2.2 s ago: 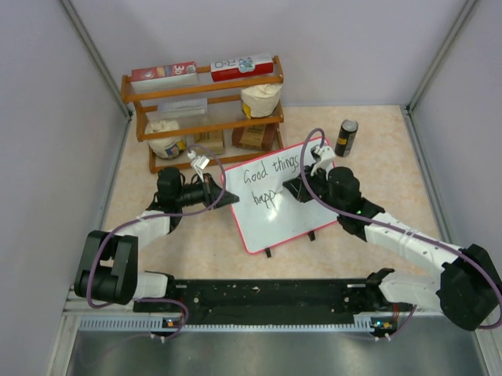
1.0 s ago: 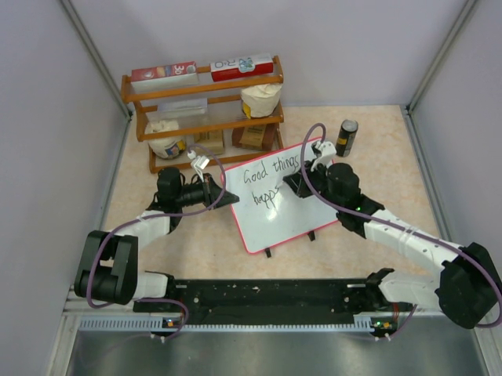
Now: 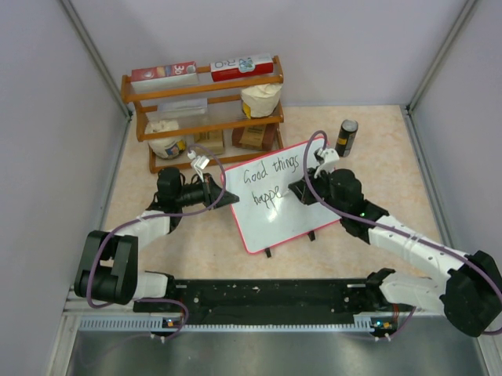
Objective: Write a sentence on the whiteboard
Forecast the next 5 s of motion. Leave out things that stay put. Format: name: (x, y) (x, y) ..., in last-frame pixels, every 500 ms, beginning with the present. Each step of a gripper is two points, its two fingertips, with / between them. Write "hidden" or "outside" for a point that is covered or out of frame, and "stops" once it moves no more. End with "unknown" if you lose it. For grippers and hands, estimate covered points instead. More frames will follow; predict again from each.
robot's right gripper: (291, 184)/(292, 184) (291, 174)/(293, 174) (290, 174)/(292, 173) (291, 178)/(293, 178) (292, 184)/(294, 184) (290, 180)/(292, 179) (292, 175)/(293, 175) (294, 176)/(296, 176) (295, 181)/(297, 181) (296, 177)/(298, 177) (295, 175)/(297, 175)

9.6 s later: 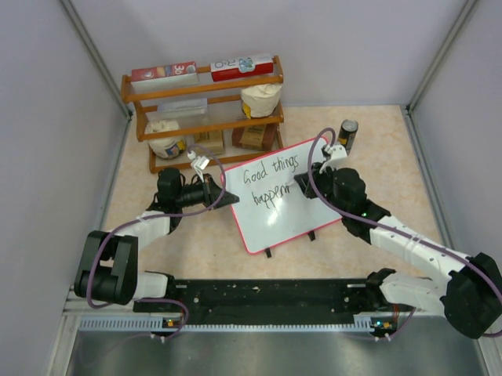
robot's right gripper: (297, 175)/(299, 175) (299, 174)/(301, 174) (302, 178)/(304, 178) (305, 180)/(307, 179) (306, 172)/(308, 172) (306, 171)/(308, 171) (303, 174)/(305, 173) (304, 179)/(306, 179) (306, 176)/(308, 175) (306, 172)/(308, 171) (306, 177)/(308, 177)

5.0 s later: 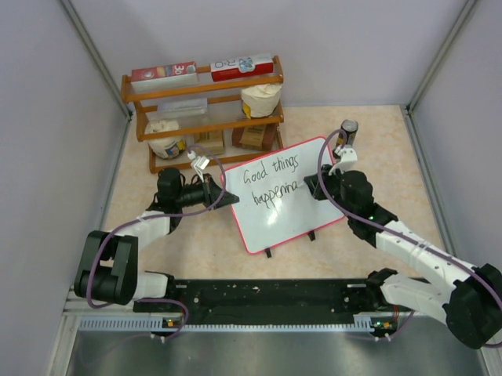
white marker with black cap: (318, 178) (318, 182) (318, 186) (318, 187) (320, 188) (322, 188) (319, 191) (320, 224) (316, 253) (312, 263) (311, 265)
robot's left gripper: (238, 199)/(238, 199) (238, 199)/(238, 199) (238, 199)/(238, 199) (238, 199)/(238, 199) (238, 199)/(240, 200) (228, 203)/(241, 212) (206, 191)/(226, 200) (194, 185)/(216, 189) (197, 175)/(218, 181) (197, 174)/(219, 180) (192, 177)/(215, 179)
robot's right gripper: (306, 177)/(308, 177) (308, 183)/(310, 183) (305, 188)/(307, 188) (308, 185)/(310, 184) (309, 184)/(311, 184) (309, 186)/(311, 186) (308, 191)/(309, 190) (307, 225)/(309, 225) (306, 255)/(308, 256) (300, 247)/(316, 253) (310, 212)/(334, 212)

